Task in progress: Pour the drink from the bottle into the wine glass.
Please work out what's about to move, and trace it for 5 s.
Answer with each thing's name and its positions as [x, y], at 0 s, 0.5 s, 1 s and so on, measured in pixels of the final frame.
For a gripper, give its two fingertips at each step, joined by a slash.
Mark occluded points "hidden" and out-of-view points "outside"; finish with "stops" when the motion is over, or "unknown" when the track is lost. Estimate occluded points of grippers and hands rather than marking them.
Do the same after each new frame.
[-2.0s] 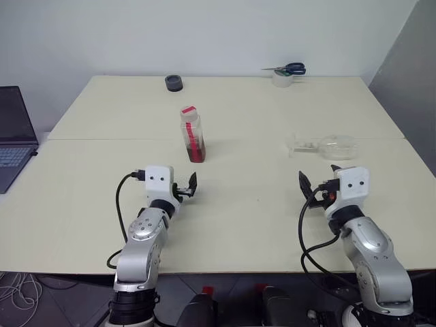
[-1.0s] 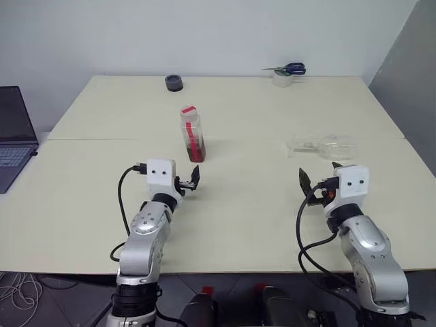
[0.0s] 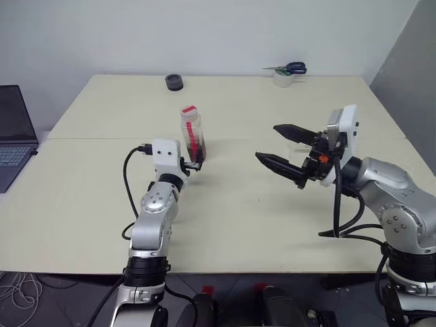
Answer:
clear bottle with amber drink: [193, 136] [193, 136] [193, 136] [193, 136] [193, 136] [193, 136] [193, 136] [193, 136] [199, 135] [245, 138] [253, 151]
white bottle cap with red stripe: [189, 112] [189, 112] [189, 112] [189, 112] [189, 112] [189, 112] [189, 112] [188, 111] [195, 109] [245, 106] [257, 120]
left gripper: [167, 145]/[201, 146] [172, 136]/[205, 137] [178, 127]/[209, 128] [178, 125]/[209, 125] [178, 122]/[209, 123] [178, 120]/[208, 121] [180, 121]/[206, 121] [181, 120]/[203, 121] [191, 118]/[210, 120] [249, 117]/[263, 127] [268, 134]/[274, 146]
right gripper: [255, 153]/[273, 127] [254, 153]/[273, 127] [253, 152]/[273, 127] [256, 151]/[276, 126] [258, 149]/[279, 126] [260, 149]/[281, 125] [260, 149]/[281, 125] [260, 148]/[281, 125] [259, 139]/[282, 116] [258, 108]/[284, 85] [248, 129]/[270, 104]

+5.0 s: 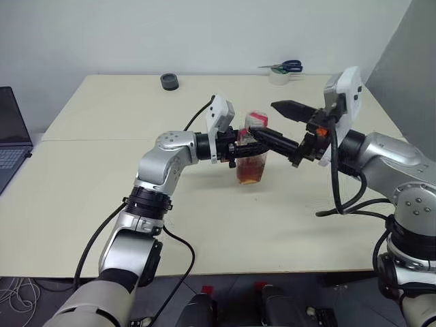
clear bottle with amber drink: [253, 151] [258, 149] [257, 149] [259, 149] [261, 147] [262, 148] [263, 149] [264, 147] [263, 148] [262, 149] [255, 148]
white bottle cap with red stripe: [257, 120] [262, 118] [262, 119] [264, 117] [266, 113] [267, 114] [268, 114] [269, 111] [269, 112] [270, 115] [261, 115]
left gripper: [268, 134]/[274, 146] [272, 132]/[278, 144] [273, 133]/[279, 145] [276, 134]/[281, 146] [278, 132]/[283, 145] [279, 132]/[284, 146] [279, 133]/[285, 146] [280, 131]/[285, 145] [280, 132]/[286, 146] [281, 134]/[286, 148] [272, 133]/[277, 146]
right gripper: [248, 129]/[270, 104] [245, 117]/[272, 100] [250, 118]/[264, 108] [253, 119]/[266, 106] [252, 114]/[268, 98] [250, 112]/[273, 93] [247, 110]/[277, 89] [249, 123]/[278, 100] [254, 121]/[272, 102] [262, 121]/[269, 103] [258, 120]/[256, 99]

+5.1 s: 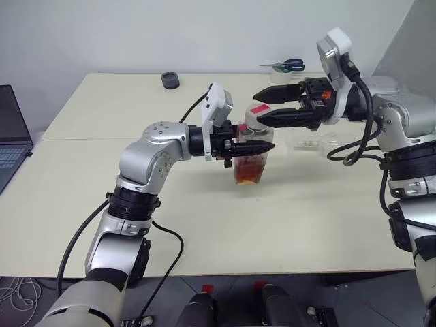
clear bottle with amber drink: [253, 148] [261, 147] [262, 146] [264, 145] [265, 145] [262, 153] [271, 157] [272, 155] [272, 151] stops
white bottle cap with red stripe: [258, 114] [266, 114] [269, 112] [271, 110] [272, 110] [269, 120] [278, 124] [279, 122] [279, 117] [282, 115] [281, 114]
left gripper: [270, 132]/[275, 145] [279, 133]/[285, 146] [281, 132]/[287, 145] [283, 130]/[289, 144] [284, 131]/[290, 145] [281, 140]/[286, 154] [290, 145]/[295, 160] [291, 142]/[297, 157] [291, 139]/[297, 153] [293, 136]/[299, 150] [293, 135]/[299, 150]
right gripper: [256, 119]/[253, 97] [287, 137]/[287, 112] [275, 130]/[282, 108] [264, 119]/[277, 102] [256, 114]/[269, 99] [255, 131]/[254, 112] [259, 146]/[252, 119] [280, 131]/[283, 102] [259, 132]/[279, 101] [256, 117]/[280, 88] [267, 121]/[290, 93]

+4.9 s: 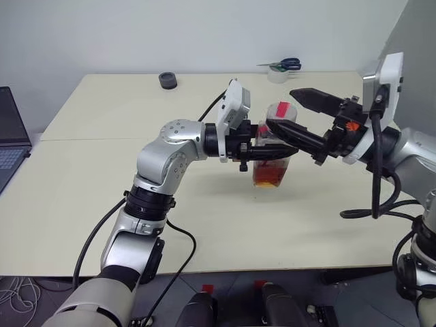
white bottle cap with red stripe: [281, 114] [281, 114] [281, 114] [281, 114] [281, 114] [281, 113] [281, 112] [282, 112] [282, 112] [282, 112] [287, 98]
right gripper: [266, 121]/[289, 93] [274, 125]/[297, 95] [287, 127]/[310, 99] [268, 123]/[290, 94] [258, 116]/[281, 86] [261, 117]/[284, 89] [271, 117]/[294, 89] [275, 121]/[298, 93] [279, 124]/[302, 96] [281, 126]/[303, 97] [281, 105]/[301, 78]

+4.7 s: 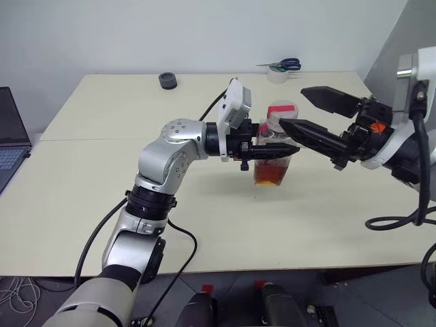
clear bottle with amber drink: [275, 147] [275, 146] [276, 144] [275, 144] [273, 146] [275, 146] [273, 145] [212, 121] [165, 112] [162, 130] [163, 135]
white bottle cap with red stripe: [282, 112] [291, 89] [300, 66] [326, 93] [355, 179] [350, 200] [349, 201] [353, 202] [357, 204] stops
left gripper: [294, 134]/[300, 149] [295, 133]/[301, 147] [295, 133]/[302, 146] [295, 133]/[301, 147] [293, 134]/[298, 149] [293, 135]/[300, 149] [291, 135]/[297, 149] [214, 107]/[230, 114] [153, 96]/[175, 97] [147, 114]/[169, 113] [148, 125]/[175, 125]
right gripper: [279, 121]/[300, 91] [283, 95]/[302, 70] [287, 69]/[304, 50] [313, 91]/[328, 82] [343, 176]/[363, 173] [331, 193]/[359, 190] [327, 172]/[361, 165] [287, 146]/[312, 125] [260, 135]/[278, 106] [255, 135]/[273, 107] [254, 136]/[273, 108]

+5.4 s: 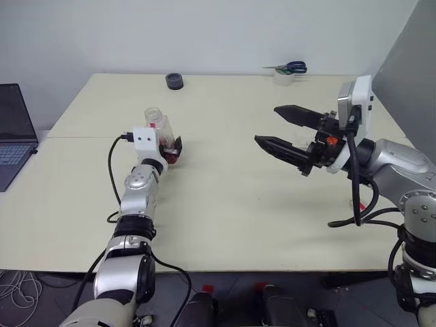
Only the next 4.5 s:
clear bottle with amber drink: [161, 136] [161, 136] [160, 136] [154, 138] [151, 139] [149, 140] [151, 139] [148, 140] stops
white bottle cap with red stripe: [359, 205] [359, 205] [358, 204] [351, 201] stops
clear wine glass: [325, 146] [325, 146] [324, 146] [318, 144] [315, 143] [312, 140] [305, 130] [281, 128] [259, 130] [223, 131]
left gripper: [146, 136]/[180, 136] [176, 155]/[204, 163] [209, 166]/[232, 183] [218, 159]/[240, 178] [217, 159]/[239, 177] [217, 160]/[239, 179] [214, 162]/[236, 181] [199, 173]/[222, 190] [191, 183]/[216, 199] [161, 200]/[191, 213]
right gripper: [254, 137]/[274, 109] [269, 148]/[293, 134] [289, 154]/[311, 153] [308, 142]/[312, 138] [297, 144]/[299, 136] [296, 143]/[297, 138] [295, 140]/[297, 136] [275, 142]/[281, 141] [255, 146]/[262, 144] [220, 147]/[227, 145]

